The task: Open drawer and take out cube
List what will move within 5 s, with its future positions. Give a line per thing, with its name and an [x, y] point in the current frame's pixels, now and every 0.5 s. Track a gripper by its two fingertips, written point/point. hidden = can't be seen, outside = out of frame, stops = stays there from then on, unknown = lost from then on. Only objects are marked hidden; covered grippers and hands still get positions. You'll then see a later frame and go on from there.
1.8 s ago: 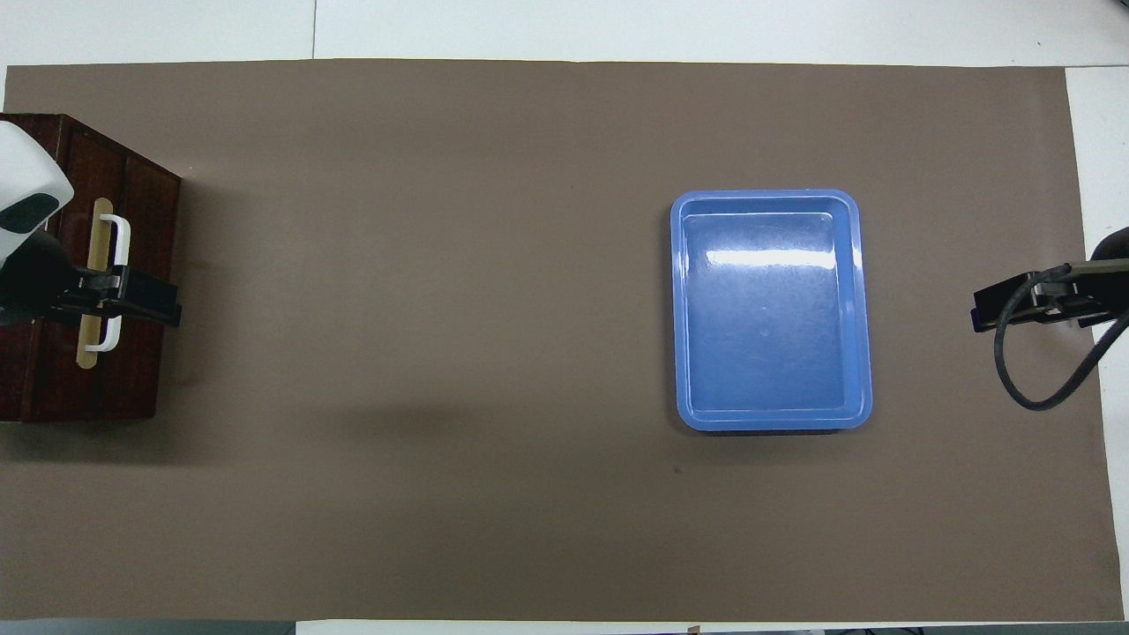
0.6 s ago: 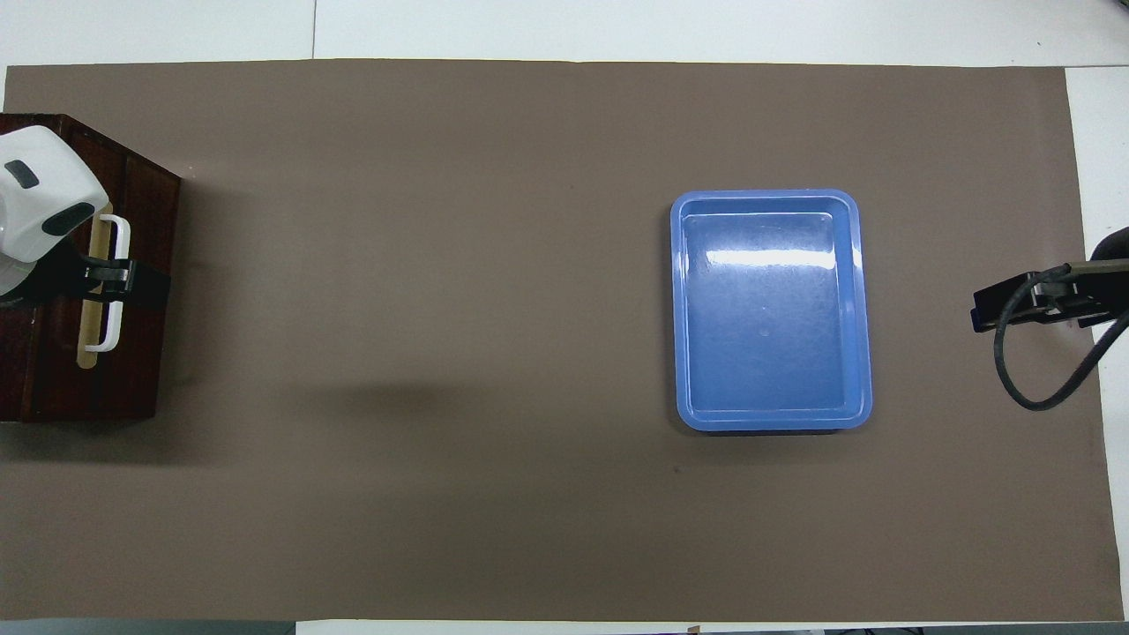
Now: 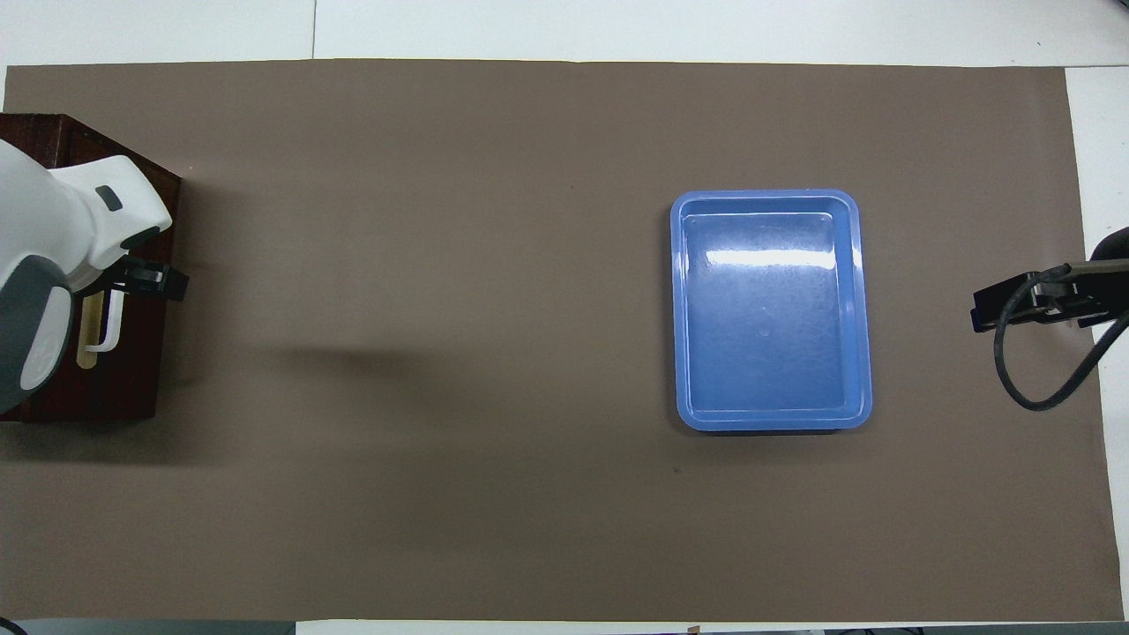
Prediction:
wooden drawer with white handle: [32, 275] [32, 275] [32, 275] [53, 275] [94, 275] [127, 275] stops
robot's left gripper: [170, 281]/[82, 258] [171, 283]/[90, 260] [186, 297]/[109, 273] [206, 295]/[130, 269] [263, 297]/[190, 271] [296, 306]/[225, 279] [301, 308]/[227, 284] [262, 254]/[173, 255] [172, 216]/[98, 269] [109, 209]/[66, 285] [122, 235]/[95, 308]

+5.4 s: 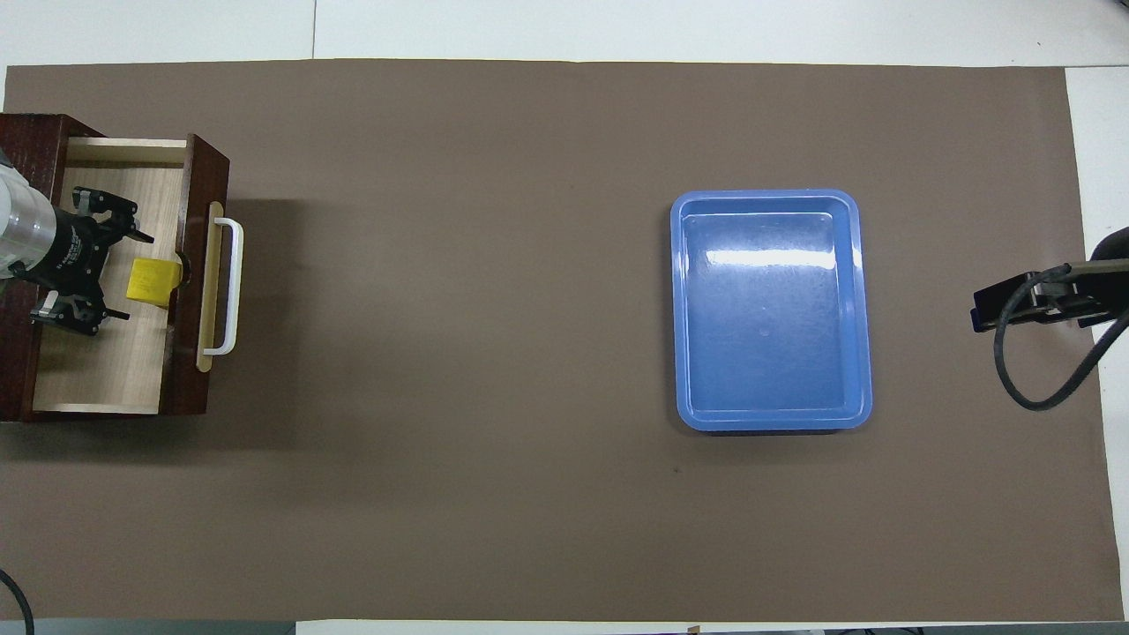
yellow cube: [153, 280] [153, 280] [141, 270] [137, 238] [272, 226] [343, 240] [395, 251] [400, 252] [403, 253] stops
robot's left gripper: [142, 242]/[119, 312] [149, 247]/[127, 314] [149, 257]/[138, 298] [108, 204]/[96, 252] [293, 210]/[290, 257] [371, 233]/[370, 279] [377, 231]/[377, 277] [384, 231]/[383, 277] stops
robot's right gripper: [1080, 316]/[981, 321] [1080, 316]/[981, 321] [1079, 316]/[981, 321] [1077, 316]/[979, 321] [1011, 327]/[923, 317] [809, 368]/[755, 307] [623, 357]/[601, 284] [509, 344]/[502, 272] [465, 306]/[464, 231] [436, 317]/[431, 240] [435, 315]/[431, 239]

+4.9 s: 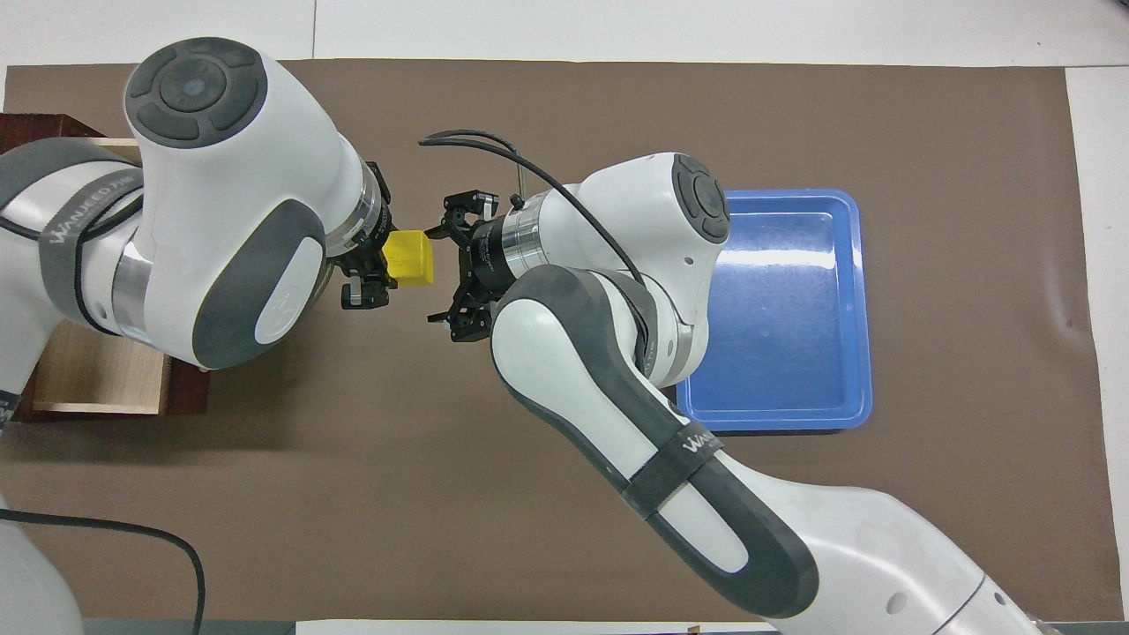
wooden drawer with white handle: [136, 275] [136, 275] [136, 275] [136, 275] [136, 275] [136, 275] [136, 275] [136, 275] [134, 275] [112, 275] [39, 275]
yellow cube: [406, 259] [406, 260] [407, 267] [410, 268] [413, 268] [413, 267] [416, 265] [495, 235] [705, 180] [774, 214] [811, 249]
robot's left gripper: [388, 236]/[387, 281] [388, 241]/[387, 285] [386, 246]/[385, 291] [386, 246]/[385, 291] [393, 248]/[391, 293] [393, 246]/[391, 293] [378, 226]/[370, 303] [280, 246]/[264, 318] [224, 269]/[204, 339] [194, 272]/[166, 339] [109, 265]/[73, 331]
robot's right gripper: [435, 315]/[431, 239] [428, 320]/[425, 243] [416, 325]/[411, 247] [412, 319]/[407, 245] [415, 295]/[414, 248] [416, 294]/[415, 247] [419, 295]/[418, 248] [580, 207]/[583, 162] [716, 212]/[716, 171] [794, 247]/[790, 207] [814, 272]/[808, 235]

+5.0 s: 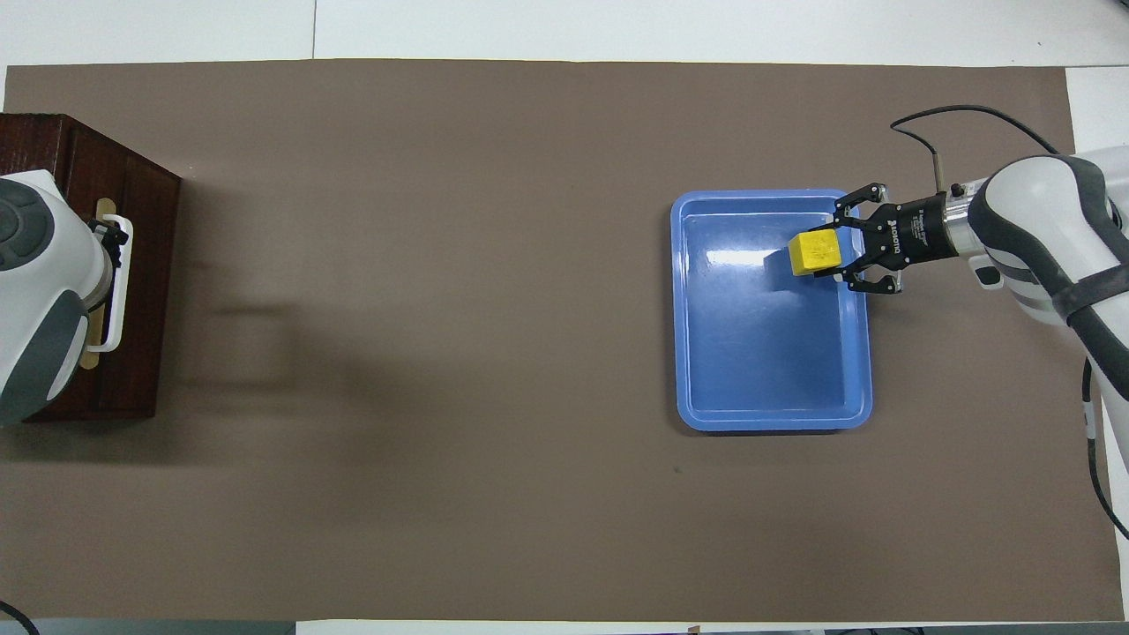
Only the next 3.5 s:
robot's left gripper: [105, 264]/[69, 331] [106, 262]/[68, 328] [195, 251]/[153, 317] [207, 258]/[127, 313] [141, 290]/[40, 319] [132, 304]/[30, 320] [166, 297]/[64, 307] [171, 319]/[75, 319]
robot's right gripper: [815, 272]/[809, 234] [817, 277]/[813, 240] [816, 277]/[812, 241] [824, 289]/[817, 228] [889, 276]/[865, 205] [1013, 276]/[939, 239] [1113, 310]/[1011, 312] [1081, 332]/[985, 334]

